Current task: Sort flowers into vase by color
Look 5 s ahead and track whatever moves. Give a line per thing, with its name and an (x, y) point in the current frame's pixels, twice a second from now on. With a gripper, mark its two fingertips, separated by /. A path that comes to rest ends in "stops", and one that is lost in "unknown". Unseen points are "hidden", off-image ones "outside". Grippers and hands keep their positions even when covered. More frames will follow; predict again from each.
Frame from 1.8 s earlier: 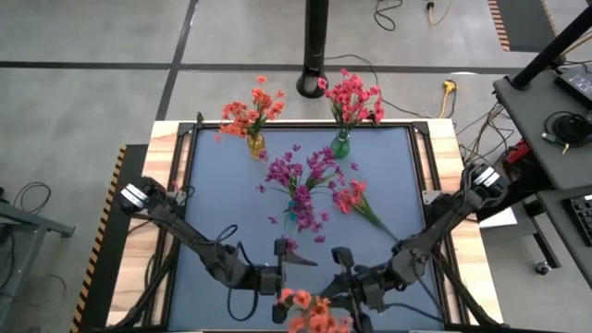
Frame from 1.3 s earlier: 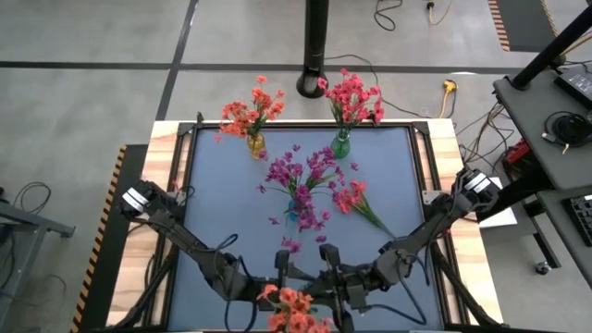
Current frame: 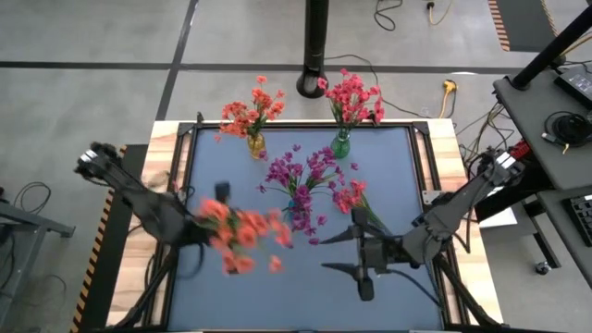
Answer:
orange flower bunch: (242, 232) (192, 161) (226, 144) (242, 137) (244, 128) (250, 124) stops
robot's left gripper: (271, 221)/(271, 221) (235, 161)/(235, 161) (253, 152)/(253, 152) (260, 147)/(260, 147) (261, 134)/(261, 134) (264, 129)/(264, 129) (261, 126)/(261, 126) stops
robot's right gripper: (322, 263)/(321, 244) (319, 232)/(320, 214) (314, 206)/(316, 190) (328, 201)/(331, 186) (327, 199)/(330, 184) stops

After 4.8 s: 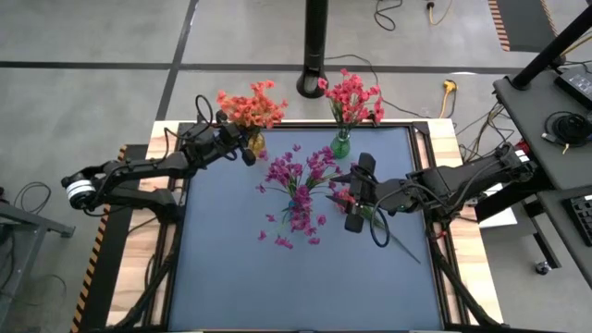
robot's left gripper: (260, 127)/(260, 127) (259, 127)/(259, 127) (258, 129)/(258, 129) (258, 130)/(258, 130) (258, 130)/(258, 130) (256, 129)/(256, 129) (259, 128)/(259, 128) (258, 132)/(258, 132) (257, 135)/(257, 135) (255, 134)/(259, 138) (254, 134)/(260, 142)

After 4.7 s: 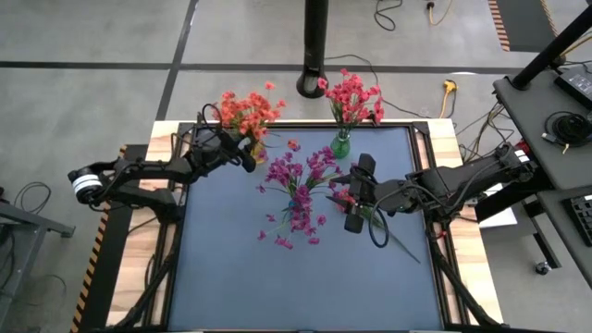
orange flower bunch: (247, 126) (243, 126) (233, 126) (230, 123) (226, 118) (225, 116) (227, 120) (226, 122) (223, 123) (217, 126) (215, 128)
robot's left gripper: (254, 133)/(259, 139) (253, 135)/(260, 143) (249, 135)/(256, 144) (251, 133)/(258, 142) (249, 128)/(256, 137) (250, 130)/(257, 140) (254, 140)/(261, 153) (252, 143)/(258, 160) (251, 145)/(255, 163) (245, 141)/(250, 159) (243, 145)/(247, 162)

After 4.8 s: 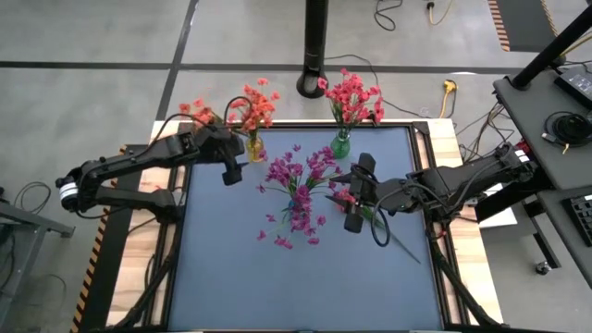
orange flower bunch: (215, 128) (216, 128) (220, 127) (228, 126) (234, 125) (235, 122) (233, 126) (229, 131) (229, 138) (232, 137) (240, 133)
robot's left gripper: (243, 145)/(248, 163) (243, 141)/(247, 158) (254, 150)/(254, 168) (255, 161)/(254, 177) (243, 168)/(241, 184) (246, 163)/(244, 180) (244, 159)/(241, 177) (249, 162)/(243, 180) (255, 154)/(249, 173) (266, 147)/(260, 167) (274, 137)/(271, 156)

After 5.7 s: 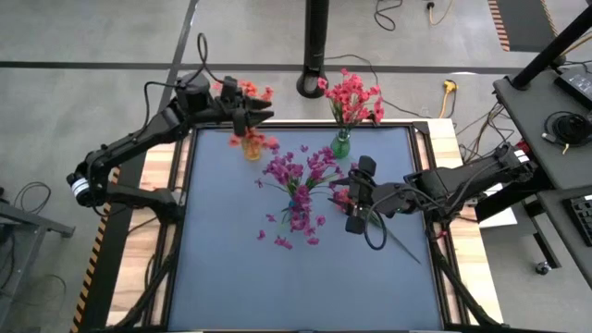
orange flower bunch: (250, 129) (254, 127) (256, 140) (257, 137) (258, 135) (256, 130) (256, 123) (256, 122) (258, 126) (258, 110) (261, 106)
robot's left gripper: (271, 106)/(274, 115) (273, 119)/(268, 136) (268, 135)/(257, 155) (266, 125)/(256, 146) (266, 126)/(253, 147) (263, 122)/(250, 144) (263, 116)/(251, 139) (264, 116)/(252, 140) (264, 117)/(252, 140) (259, 122)/(243, 147) (246, 143)/(223, 163)
robot's right gripper: (329, 198)/(332, 183) (322, 184)/(326, 169) (311, 141)/(315, 126) (293, 116)/(297, 102) (271, 119)/(273, 105) (283, 126)/(283, 111) (287, 127)/(288, 106) (285, 123)/(286, 105) (285, 118)/(285, 109) (291, 114)/(291, 114) (294, 111)/(294, 111)

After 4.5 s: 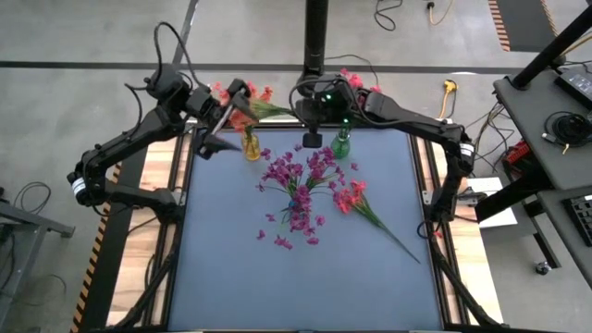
orange flower bunch: (258, 110) (261, 106) (259, 109) (257, 112) (255, 115) (254, 122) (254, 127) (262, 122) (282, 97) (282, 103) (293, 130)
robot's left gripper: (259, 122)/(243, 147) (246, 143)/(223, 163) (247, 159)/(224, 177) (249, 135)/(234, 160) (258, 125)/(242, 153) (260, 84)/(250, 116) (253, 43)/(250, 69) (237, 55)/(229, 84) (213, 130)/(194, 156) (233, 148)/(219, 173) (242, 166)/(232, 192)
robot's right gripper: (291, 114)/(291, 114) (294, 111)/(294, 111) (290, 112)/(290, 112) (285, 116)/(285, 116) (279, 117)/(279, 117) (276, 122)/(276, 122) (277, 125)/(277, 125) (289, 119)/(289, 119) (319, 99)/(319, 99) (315, 119)/(315, 119) (314, 152)/(314, 152)

